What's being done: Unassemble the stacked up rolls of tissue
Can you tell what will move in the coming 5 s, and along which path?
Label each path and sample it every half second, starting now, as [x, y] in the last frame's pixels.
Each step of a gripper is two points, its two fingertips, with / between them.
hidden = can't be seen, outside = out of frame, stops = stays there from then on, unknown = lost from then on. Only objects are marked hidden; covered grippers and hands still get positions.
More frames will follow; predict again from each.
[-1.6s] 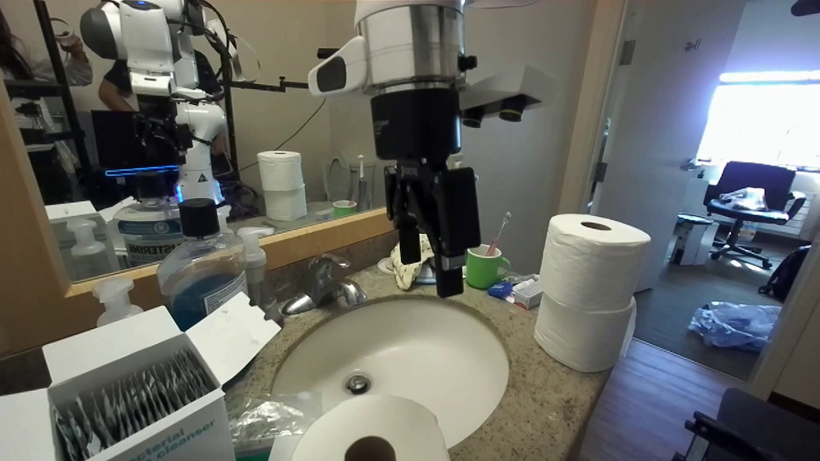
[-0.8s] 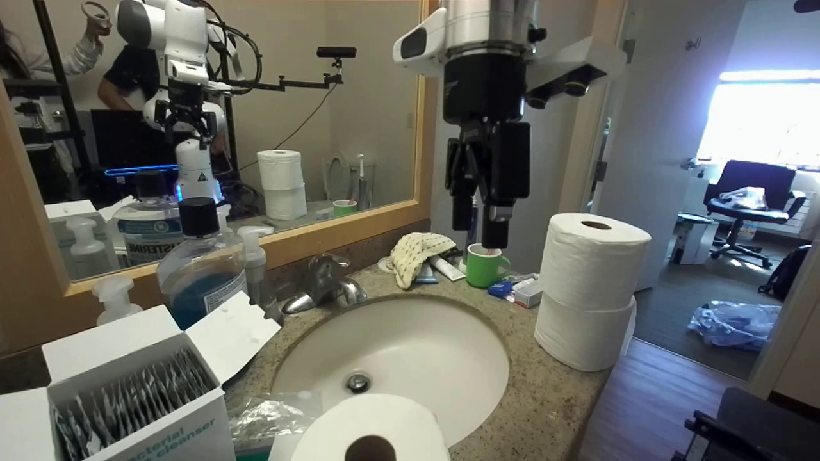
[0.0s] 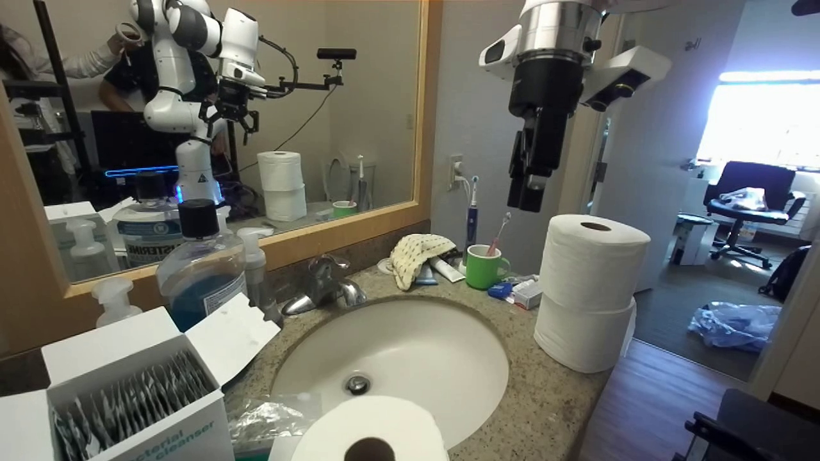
gripper: [513, 207]/[527, 210] [532, 199]/[537, 202] [560, 211]/[562, 214] [582, 231]/[584, 232] [585, 231]/[585, 233] [615, 181]/[599, 186] [605, 175]/[587, 181] [596, 186]/[579, 187] [593, 203]/[577, 202] [590, 203]/[575, 203] [596, 211]/[581, 216]

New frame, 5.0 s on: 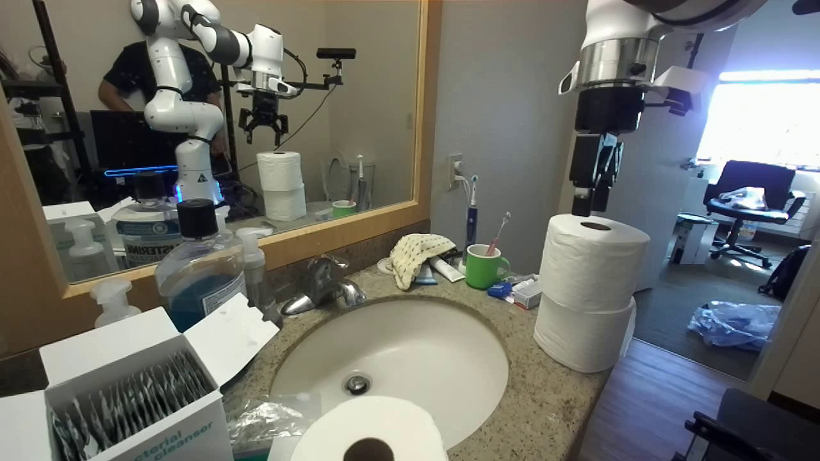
gripper: [596, 211]/[581, 216] [601, 224]/[587, 230] [601, 230]/[587, 237] [598, 235]/[587, 240] [594, 239]/[592, 240] [600, 234]/[590, 238] [603, 222]/[588, 227] [604, 220]/[589, 224] [604, 220]/[589, 224] [603, 224]/[589, 230] [602, 229]/[590, 235]

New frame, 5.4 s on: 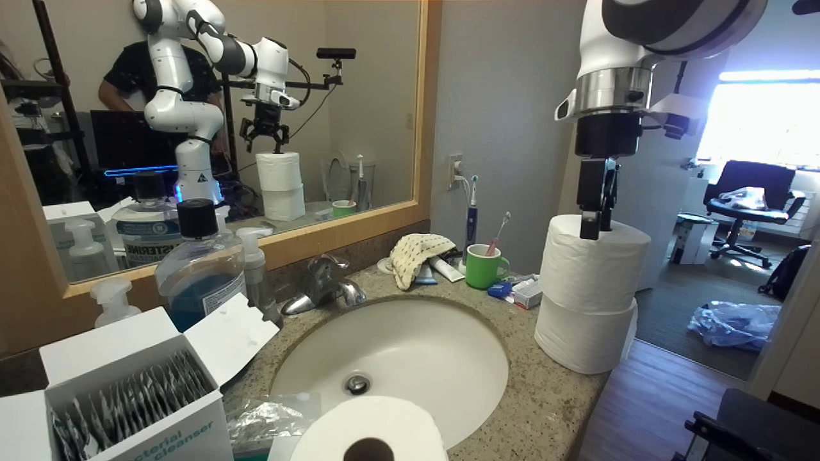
white toilet paper roll: [593, 262] [593, 263] [594, 264] [596, 256] [597, 248] [586, 212] [557, 207] [548, 220] [530, 232] [530, 261] [530, 294]
gripper: [599, 232]/[589, 239] [595, 243]/[588, 250] [591, 248]/[587, 253] [592, 248]/[589, 251] [594, 230]/[591, 233] [586, 193]/[585, 196] [559, 189]/[560, 193] [549, 202]/[553, 208] [533, 212]/[539, 219] [527, 241]/[534, 248] [531, 273]/[535, 279]

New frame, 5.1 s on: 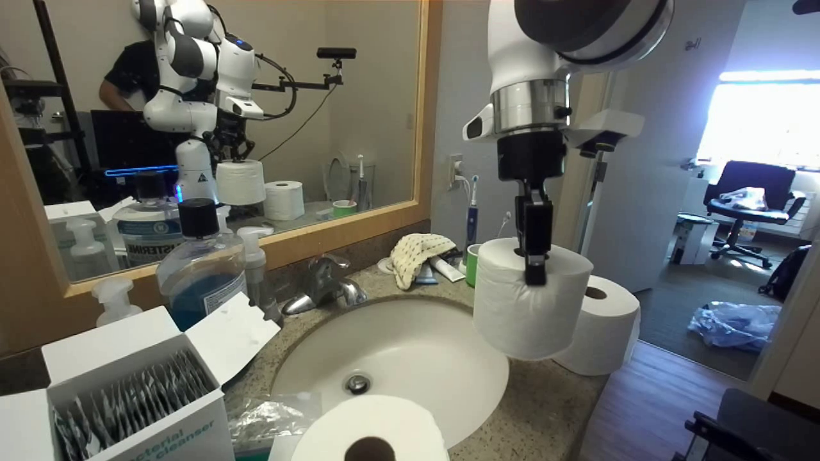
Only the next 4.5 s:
white toilet paper roll: [530, 298] [507, 313] [508, 330] [522, 343] [538, 351] [554, 359] stops
gripper: [530, 276]/[534, 283] [506, 293]/[505, 298] [500, 309]/[495, 314] [536, 336]/[535, 343] [559, 344]/[560, 352] [559, 345]/[561, 354] [558, 343]/[562, 354] [545, 316]/[558, 341] [549, 292]/[564, 314] [559, 254]/[579, 276]

